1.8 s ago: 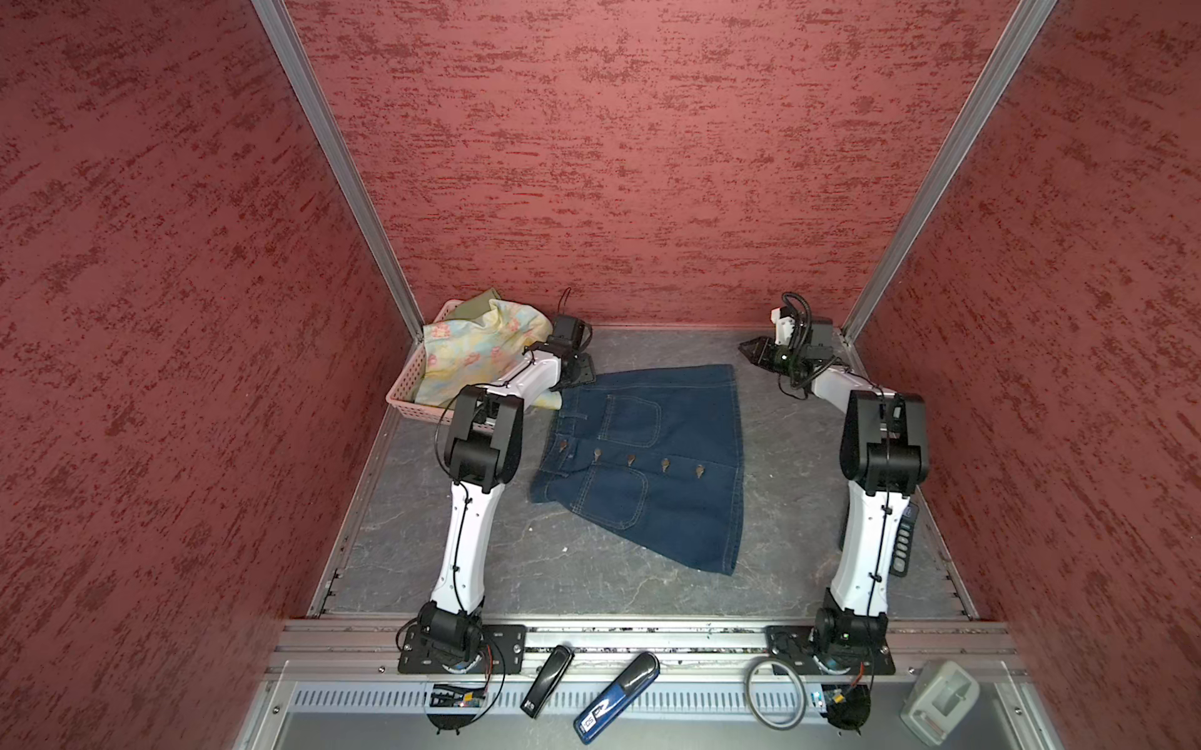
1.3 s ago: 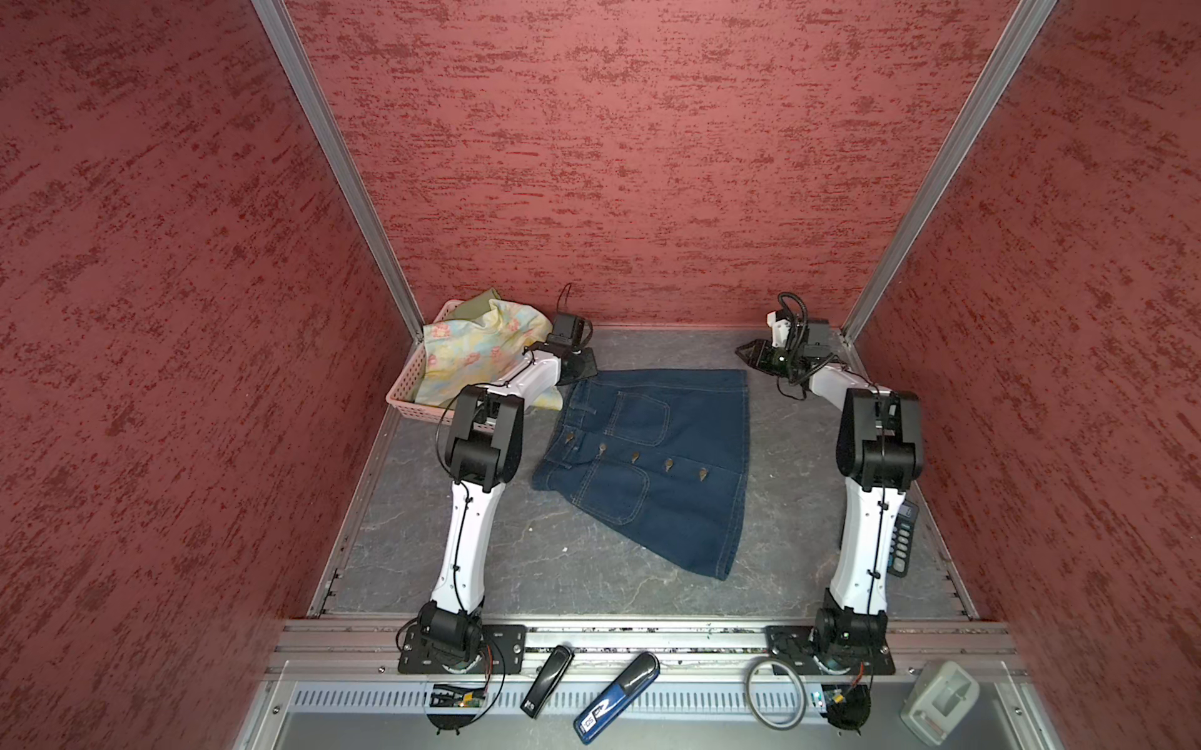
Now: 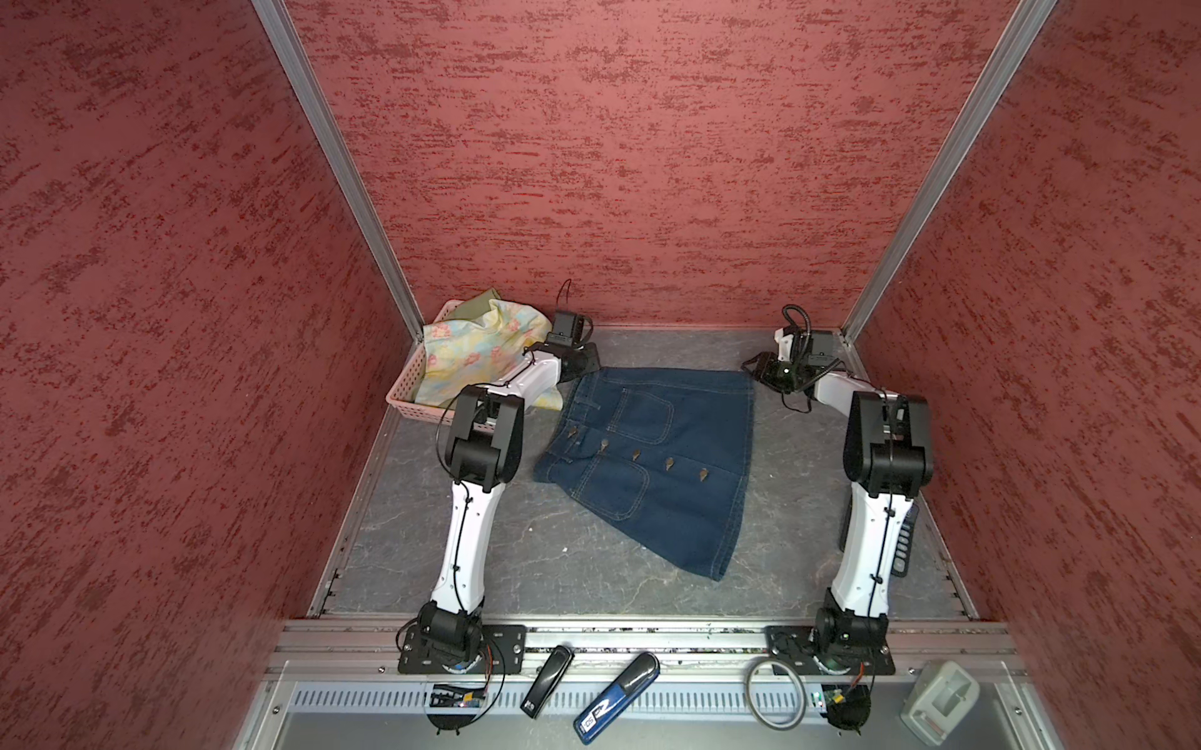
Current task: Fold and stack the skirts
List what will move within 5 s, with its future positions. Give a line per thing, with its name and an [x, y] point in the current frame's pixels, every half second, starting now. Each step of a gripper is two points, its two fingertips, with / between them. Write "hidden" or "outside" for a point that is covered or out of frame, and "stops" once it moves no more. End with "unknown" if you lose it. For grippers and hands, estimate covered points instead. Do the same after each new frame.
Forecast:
blue denim skirt: [657, 461] [657, 461] [657, 461] [656, 458] [656, 454] [675, 426] [685, 404] [681, 407] [678, 422] stops
robot's left gripper: [590, 362]/[590, 362] [589, 360]/[590, 360] [589, 360]/[590, 360] [591, 355]/[591, 355] [593, 349]/[593, 349] [594, 341]/[594, 341] [590, 323]/[591, 323] [577, 357]/[577, 357] [572, 382]/[573, 382] [569, 411]/[570, 411] [569, 412]/[569, 412]
robot's right gripper: [745, 364]/[757, 371] [746, 365]/[760, 373] [743, 361]/[757, 369] [743, 367]/[750, 371] [747, 369]/[748, 370] [775, 331]/[775, 331] [787, 300]/[788, 300] [791, 330]/[792, 330] [785, 372]/[786, 373] [772, 437]/[773, 437] [772, 436]/[773, 436]

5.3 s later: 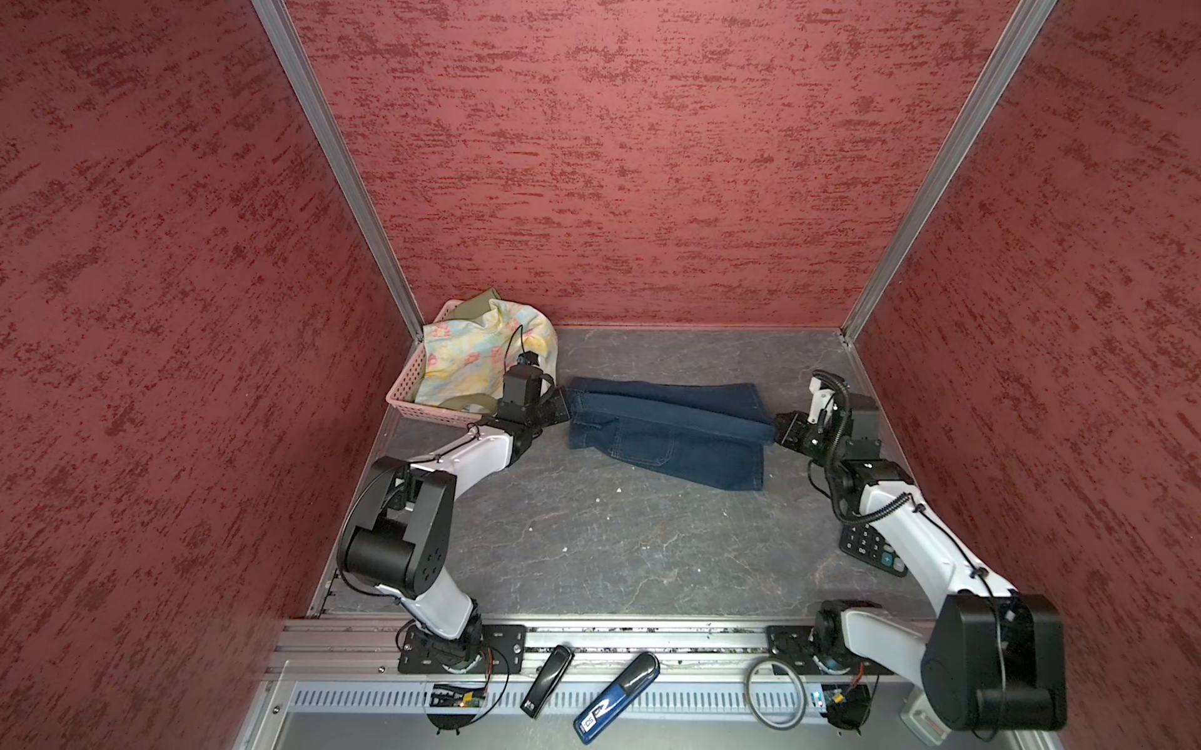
robot's left gripper: [564, 398]/[564, 398] [561, 432]/[561, 432] [550, 437]/[567, 431] [548, 413]/[579, 404] [548, 449]/[572, 442] [555, 475]/[572, 465] [565, 457]/[580, 452] [568, 454]/[569, 454] [551, 482]/[564, 479] [537, 473]/[562, 463] [539, 473]/[559, 459]
robot's right gripper: [777, 417]/[778, 418] [767, 460]/[768, 460] [764, 448]/[781, 456] [739, 456]/[753, 463] [734, 470]/[748, 478] [734, 466]/[747, 474] [734, 466]/[747, 474] [735, 461]/[749, 468] [747, 458]/[762, 464] [749, 445]/[765, 451] [744, 440]/[766, 447]

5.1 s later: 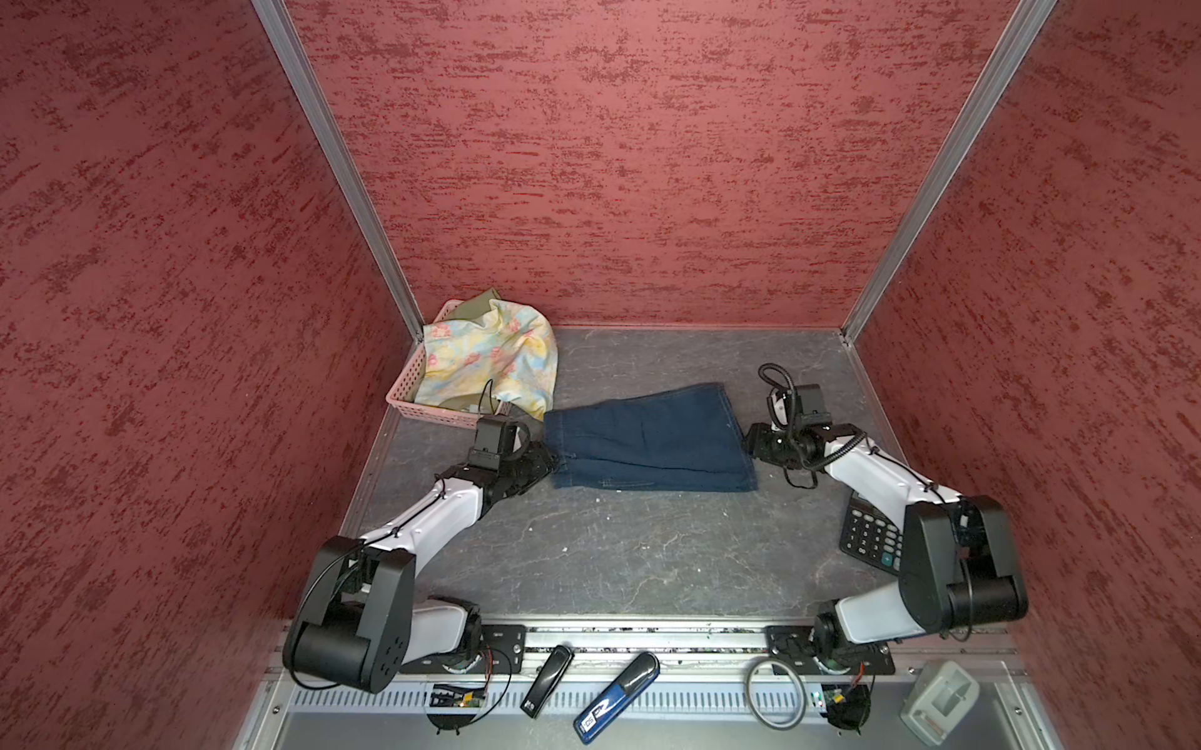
robot's left gripper: [542, 470]/[559, 457] [553, 466]/[562, 459] [556, 455]/[557, 454] [556, 457]/[556, 456] [539, 463]/[559, 449] [553, 463]/[569, 452] [560, 457]/[574, 450] [567, 459]/[577, 455] [569, 457]/[572, 456] [565, 453]/[566, 452] [562, 473]/[563, 472]
robot's right gripper: [742, 444]/[764, 451] [739, 467]/[761, 474] [740, 467]/[757, 473] [739, 473]/[748, 477] [741, 466]/[753, 471] [739, 467]/[751, 472] [740, 472]/[751, 476] [740, 475]/[749, 478] [746, 467]/[747, 467] [764, 439]/[765, 439] [767, 445]/[768, 445]

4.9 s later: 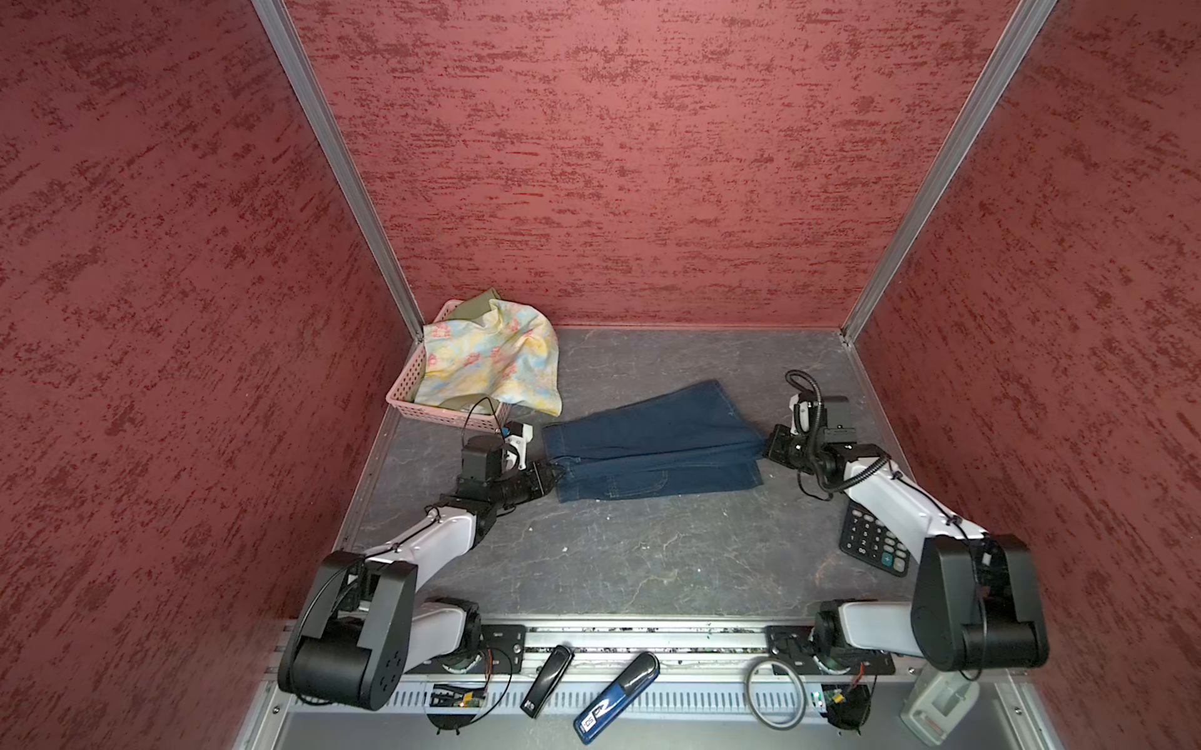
robot's left gripper: [562, 471]/[563, 471] [559, 453]/[560, 453] [555, 470]/[556, 470] [563, 505]/[564, 505] [545, 516]/[573, 505] [550, 485]/[583, 474] [568, 525]/[600, 517] stops
robot's right gripper: [767, 444]/[768, 444] [770, 434]/[771, 435] [772, 443]/[773, 443] [764, 478]/[765, 478] [768, 423]/[789, 430] [738, 464]/[756, 469] [728, 469]/[746, 475] [734, 449]/[763, 459] [753, 470]/[780, 492] [745, 461]/[763, 482] [756, 466]/[760, 470]

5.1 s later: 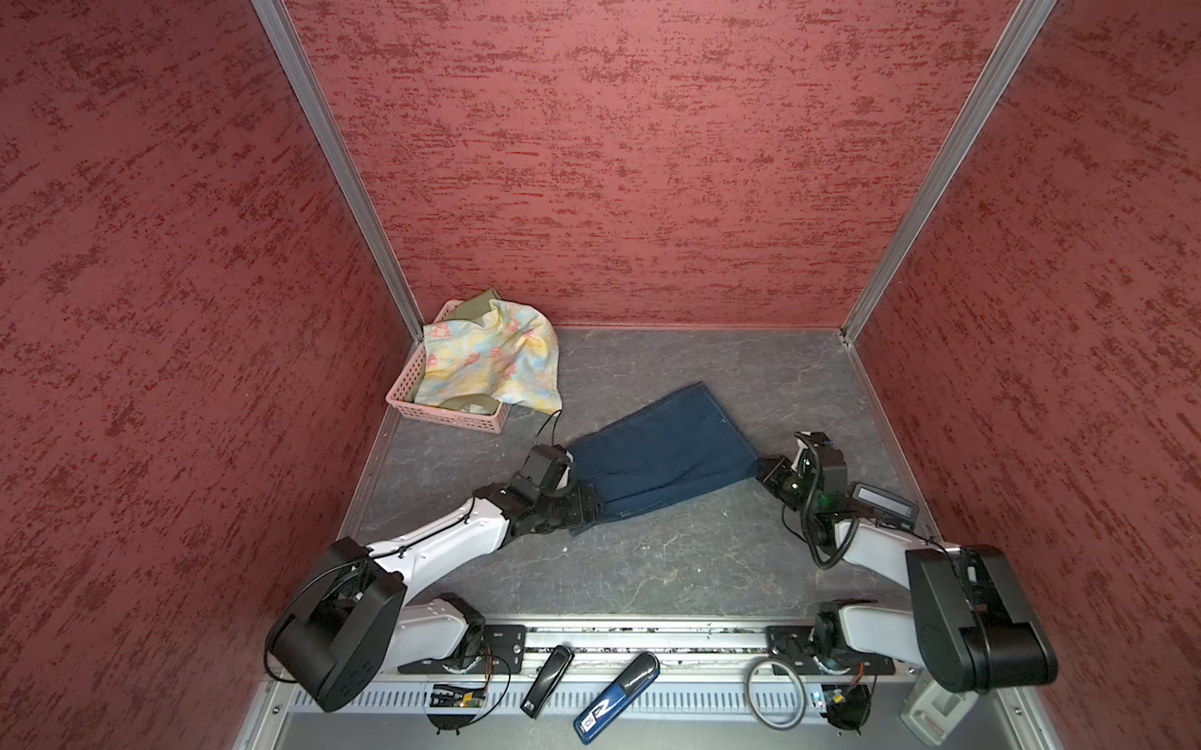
blue denim skirt: [659, 457] [656, 456] [653, 456] [651, 457] [649, 457] [659, 463] [666, 463] [666, 463] [673, 456] [681, 451] [683, 450]
robot's left gripper: [572, 516]/[605, 508] [578, 488]/[611, 480] [599, 467]/[628, 470] [606, 473]/[632, 477] [608, 468]/[635, 471] [605, 461]/[632, 464] [606, 450]/[637, 452] [606, 449]/[637, 452] [615, 430]/[646, 432] [627, 417]/[657, 414] [631, 403]/[663, 397]
robot's right gripper: [758, 461]/[759, 461] [753, 441]/[754, 442] [745, 436]/[747, 436] [723, 416]/[725, 416] [714, 427]/[716, 427] [739, 490]/[750, 495] [739, 436]/[773, 448] [735, 405]/[768, 418] [728, 384]/[759, 389] [726, 391]/[754, 395] [737, 409]/[766, 413]

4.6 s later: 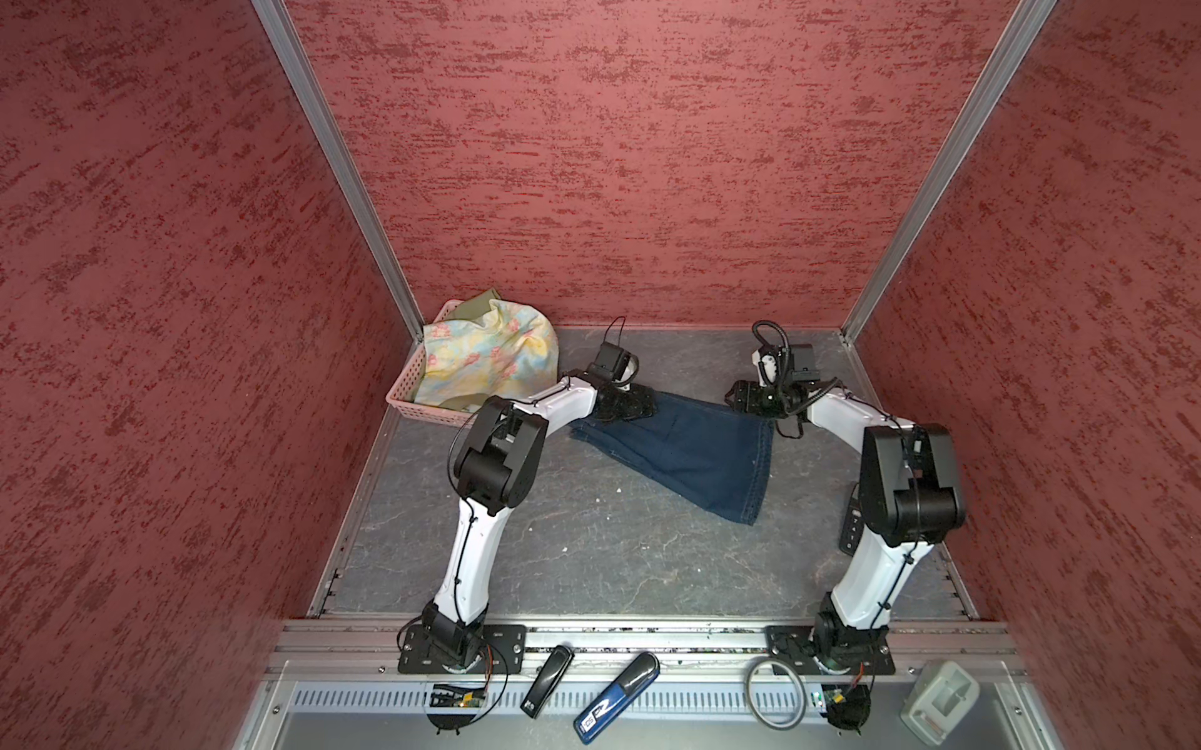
robot's left gripper: [628, 416]/[658, 410] [631, 401]/[663, 397] [620, 418]/[654, 422] [614, 427]/[647, 433] [613, 422]/[646, 426] [608, 415]/[640, 416] [603, 410]/[636, 411] [605, 404]/[637, 402] [611, 393]/[647, 385] [591, 425]/[630, 412] [610, 434]/[644, 417]
robot's right gripper: [727, 398]/[756, 402] [739, 412]/[769, 416] [746, 424]/[783, 429] [749, 415]/[771, 418] [760, 422]/[762, 423] [763, 430]/[778, 436] [743, 379]/[769, 385] [734, 453]/[757, 461] [704, 477]/[723, 486] [701, 418]/[723, 426] [749, 425]/[775, 435]

